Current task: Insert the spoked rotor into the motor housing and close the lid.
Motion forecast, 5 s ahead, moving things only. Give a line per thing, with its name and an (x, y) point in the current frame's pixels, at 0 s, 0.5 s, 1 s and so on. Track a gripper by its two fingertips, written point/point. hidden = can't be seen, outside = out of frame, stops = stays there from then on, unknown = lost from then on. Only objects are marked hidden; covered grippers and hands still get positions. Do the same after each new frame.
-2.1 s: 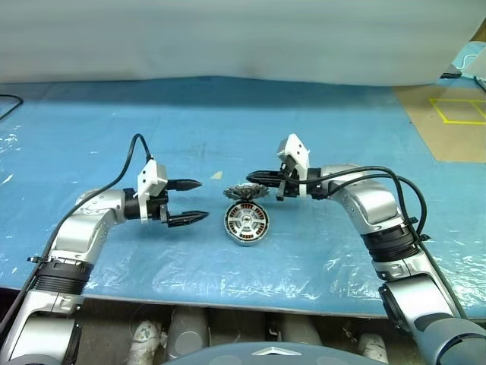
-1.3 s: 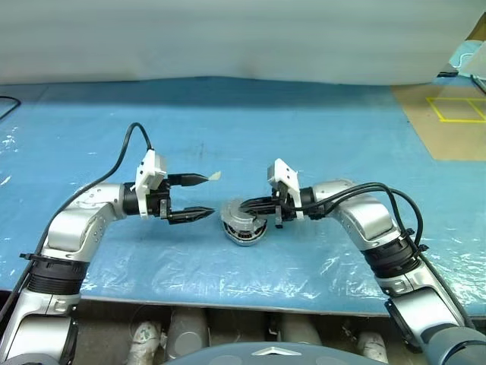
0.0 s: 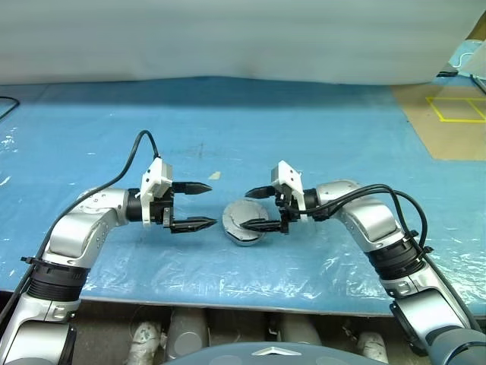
left gripper: (213, 189)/(218, 221) (212, 189)/(217, 221) (210, 190)/(216, 221) (210, 191)/(216, 222) (213, 196)/(218, 226) (221, 210)/(224, 229) (227, 212)/(230, 222) (232, 216)/(232, 218) (233, 219)/(233, 221) (236, 217)/(236, 219) (236, 215)/(236, 218)
right gripper: (245, 195)/(239, 224) (247, 198)/(243, 230) (244, 202)/(241, 230) (243, 202)/(241, 229) (245, 202)/(242, 228) (245, 202)/(242, 228) (245, 202)/(242, 228) (245, 201)/(242, 228) (245, 200)/(242, 227) (249, 196)/(243, 224) (253, 194)/(248, 216)

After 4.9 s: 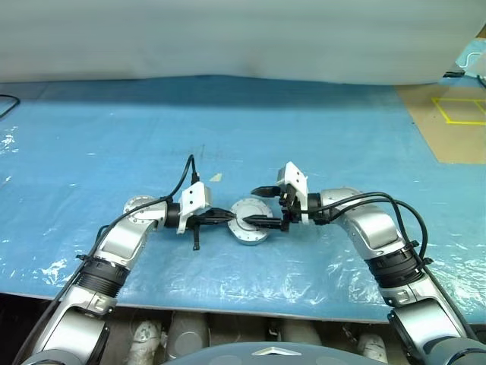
round silver motor housing with lid: (251, 221) (251, 221) (251, 221) (248, 221) (247, 219) (241, 214) (240, 204) (236, 156) (227, 135) (224, 135) (227, 139)
left gripper: (236, 215)/(236, 217) (236, 216)/(236, 218) (235, 217)/(235, 219) (232, 217)/(232, 219) (231, 217)/(231, 220) (215, 198)/(215, 201) (209, 177)/(209, 179) (195, 137)/(193, 141) (203, 141)/(202, 153) (216, 133)/(215, 157) (227, 127)/(223, 150)
right gripper: (250, 192)/(242, 219) (268, 198)/(273, 202) (267, 213)/(271, 217) (251, 217)/(259, 224) (252, 214)/(258, 221) (247, 208)/(253, 216) (246, 195)/(251, 205) (245, 150)/(248, 163) (238, 127)/(241, 144) (235, 125)/(238, 143) (236, 132)/(240, 148)

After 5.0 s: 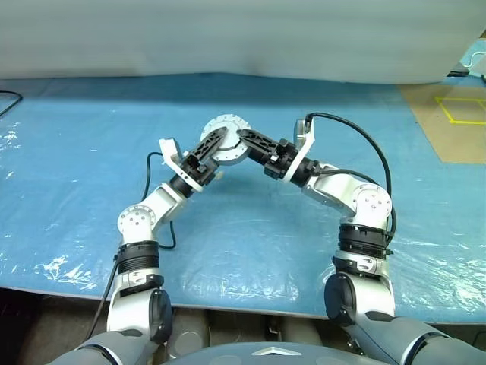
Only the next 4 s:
round silver motor housing with lid: (227, 139) (230, 139) (232, 135) (197, 124) (154, 126) (146, 144) (141, 150) (137, 151) (135, 152)
left gripper: (227, 127)/(223, 150) (230, 126)/(226, 143) (233, 122)/(229, 137) (197, 111)/(196, 126) (155, 115)/(156, 128) (137, 130)/(136, 142) (102, 131)/(102, 141) (194, 108)/(212, 134) (216, 163)/(228, 189)
right gripper: (236, 132)/(240, 148) (239, 129)/(242, 146) (241, 124)/(244, 142) (238, 123)/(245, 143) (261, 133)/(275, 144) (285, 151)/(305, 152) (276, 157)/(298, 157) (270, 159)/(292, 143) (266, 193)/(285, 173)

